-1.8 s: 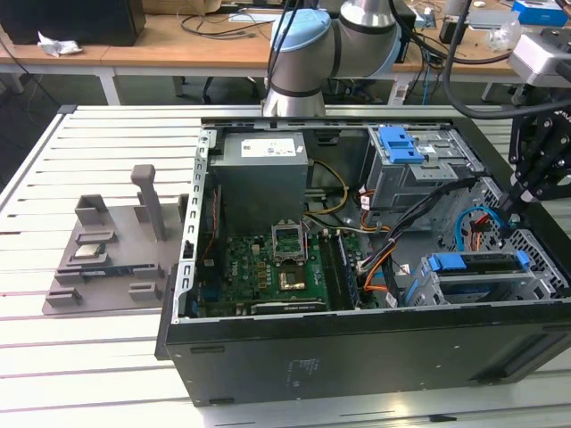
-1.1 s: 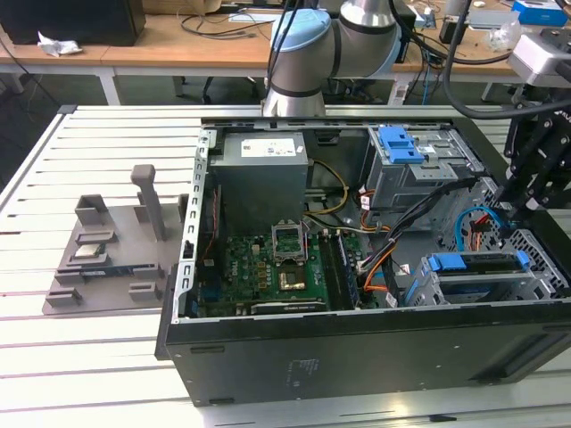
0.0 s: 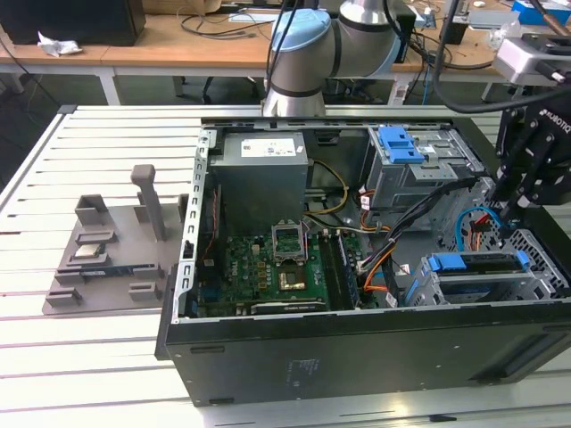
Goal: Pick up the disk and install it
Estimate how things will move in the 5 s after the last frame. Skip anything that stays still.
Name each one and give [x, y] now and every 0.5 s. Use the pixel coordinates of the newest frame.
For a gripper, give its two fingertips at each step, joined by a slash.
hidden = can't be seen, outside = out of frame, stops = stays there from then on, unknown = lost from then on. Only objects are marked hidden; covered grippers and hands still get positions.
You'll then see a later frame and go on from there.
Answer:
gripper: [501, 199]/[513, 215] [501, 205]/[513, 221] [501, 206]/[513, 222] [505, 211]/[511, 219] [507, 214]/[510, 217] [512, 222]/[515, 226] [518, 233]/[521, 237] [512, 235]/[516, 239] [507, 239]/[510, 244] [506, 243]/[509, 247] [505, 245]/[507, 249]

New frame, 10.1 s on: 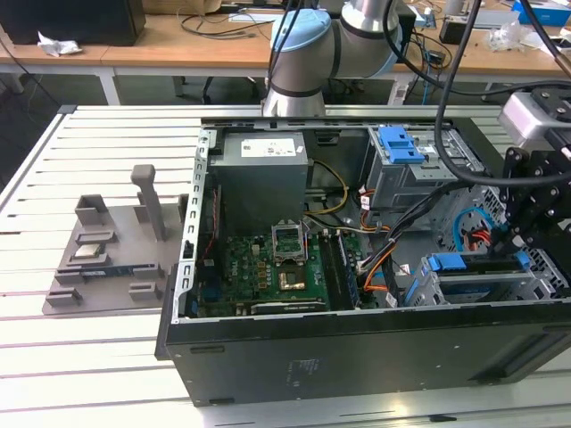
gripper: [504, 243]/[507, 248] [504, 244]/[507, 248] [504, 244]/[506, 248] [504, 244]/[506, 249] [502, 246]/[505, 251] [501, 248]/[504, 252] [500, 244]/[506, 254] [510, 231]/[516, 241] [530, 209]/[530, 210] [530, 209]/[530, 210] [525, 203]/[535, 217]

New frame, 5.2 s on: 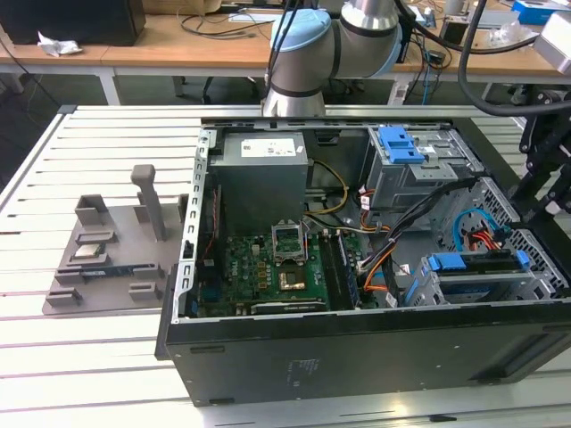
gripper: [524, 200]/[537, 219] [523, 198]/[539, 221] [521, 202]/[538, 226] [507, 216]/[522, 240] [502, 225]/[517, 249] [501, 226]/[516, 250] [502, 229]/[514, 248] [506, 236]/[509, 241] [506, 240]/[509, 245] [500, 244]/[503, 248] [493, 242]/[497, 247]

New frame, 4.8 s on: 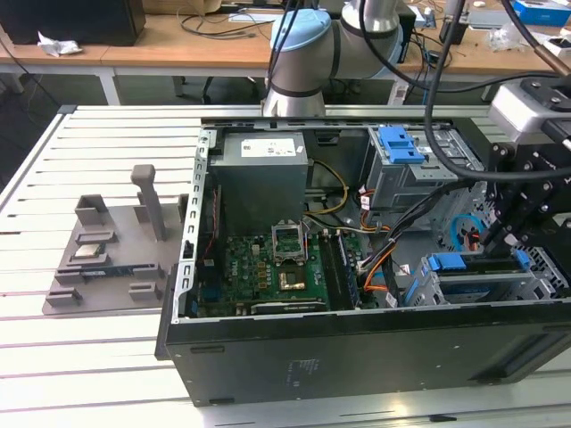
gripper: [495, 243]/[499, 247] [491, 242]/[494, 246] [490, 243]/[493, 248] [489, 245]/[492, 250] [488, 246]/[491, 251] [487, 247]/[490, 251] stops

